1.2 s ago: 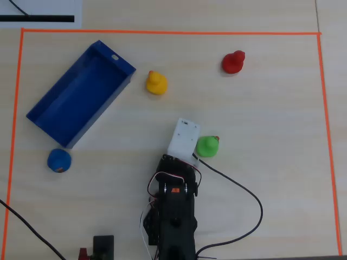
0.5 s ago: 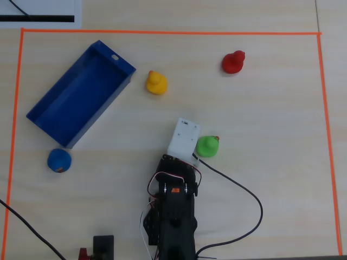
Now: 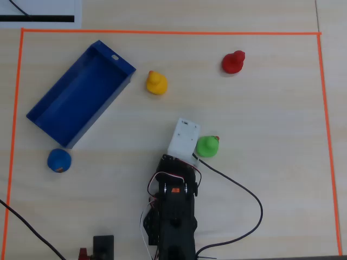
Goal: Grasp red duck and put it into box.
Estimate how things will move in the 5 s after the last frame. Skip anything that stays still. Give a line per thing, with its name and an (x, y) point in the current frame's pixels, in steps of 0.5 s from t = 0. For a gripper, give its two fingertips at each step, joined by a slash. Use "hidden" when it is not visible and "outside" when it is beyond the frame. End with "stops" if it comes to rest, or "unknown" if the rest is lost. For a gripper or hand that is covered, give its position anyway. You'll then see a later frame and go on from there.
gripper: (174, 161)/(174, 161) (172, 161)/(172, 161) (172, 161)/(172, 161) (185, 148)/(176, 144) (213, 96)/(190, 84) (225, 69)/(202, 58) (254, 65)/(232, 53) (250, 64)/(223, 51) (258, 49)/(231, 34) (262, 57)/(237, 43) (250, 60)/(226, 46)

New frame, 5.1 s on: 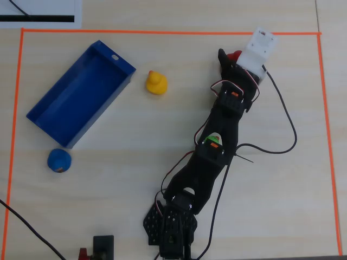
red rubber duck: (233, 62) (234, 62) (236, 63) (212, 64) (143, 65) hidden hidden hidden (73, 109) stops
gripper: (248, 63)/(225, 48) (247, 65)/(224, 51) (244, 66)/(237, 62) (238, 57)/(235, 54) (139, 61)/(134, 59) (91, 90)/(86, 88) (82, 104)/(74, 102) (97, 93)/(67, 84) (179, 78)/(147, 59) (183, 126)/(154, 115) (176, 154)/(152, 146)

